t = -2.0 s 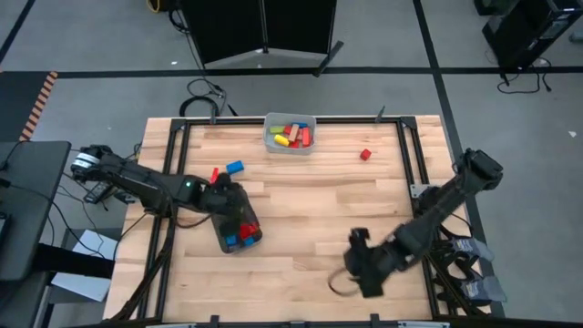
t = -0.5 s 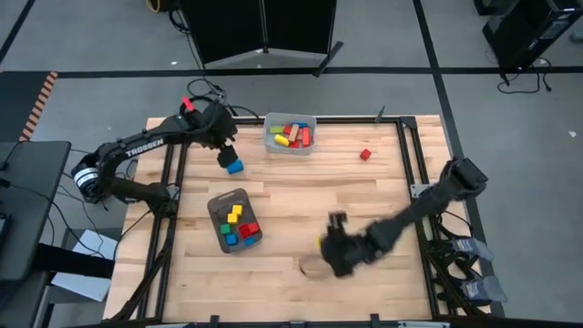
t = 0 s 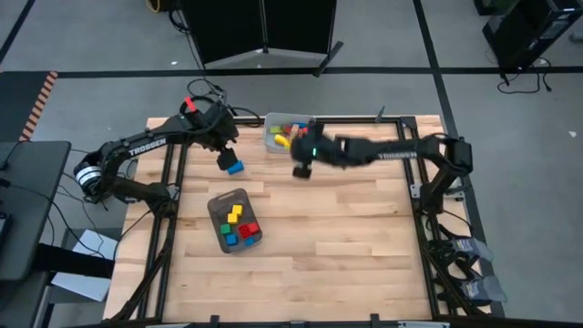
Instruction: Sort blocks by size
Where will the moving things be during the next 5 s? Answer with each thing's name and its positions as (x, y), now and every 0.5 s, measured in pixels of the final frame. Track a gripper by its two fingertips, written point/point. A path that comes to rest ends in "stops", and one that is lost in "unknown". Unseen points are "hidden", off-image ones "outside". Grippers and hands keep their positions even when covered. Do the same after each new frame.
long blue block: (235, 167) (235, 167) hidden hidden hidden (248, 158) (270, 141) (281, 137) (280, 144) stops
robot's left gripper: (228, 141)/(234, 154) (234, 139)/(240, 152) (232, 152)/(237, 165) (235, 151)/(240, 164) (234, 160)/(238, 173) (237, 163)/(239, 169) (268, 135)/(271, 141) (281, 124)/(288, 137) (262, 119)/(270, 132) (237, 134)/(243, 147) (229, 143)/(234, 156)
robot's right gripper: (291, 152)/(293, 144) (291, 134)/(299, 118) (289, 144)/(296, 124) (303, 154)/(309, 134) (303, 156)/(309, 137) (303, 160)/(310, 140) (309, 158)/(316, 139) (333, 151)/(343, 134) (351, 163)/(363, 151) (357, 160)/(370, 148) (360, 164)/(370, 153)

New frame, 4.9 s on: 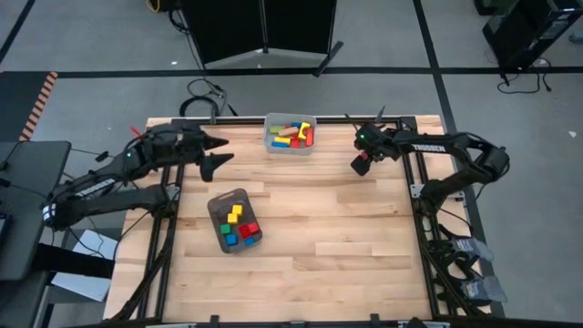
red cube: (365, 155) (342, 164) (318, 172) (290, 187) (261, 202) (244, 210) stops
robot's left gripper: (229, 142)/(234, 155) (230, 146)/(235, 158) (229, 145)/(235, 158) (229, 145)/(235, 157) (227, 142)/(234, 153) (222, 147)/(224, 153) (221, 163)/(221, 163) (224, 171)/(224, 171) (230, 183)/(230, 183) stops
robot's right gripper: (359, 162)/(370, 151) (359, 163)/(364, 158) (317, 177)/(320, 171) (257, 209)/(258, 201) (239, 221)/(241, 203) (292, 193)/(292, 192) (342, 192)/(342, 192) (355, 195)/(355, 195) (365, 193)/(365, 193) stops

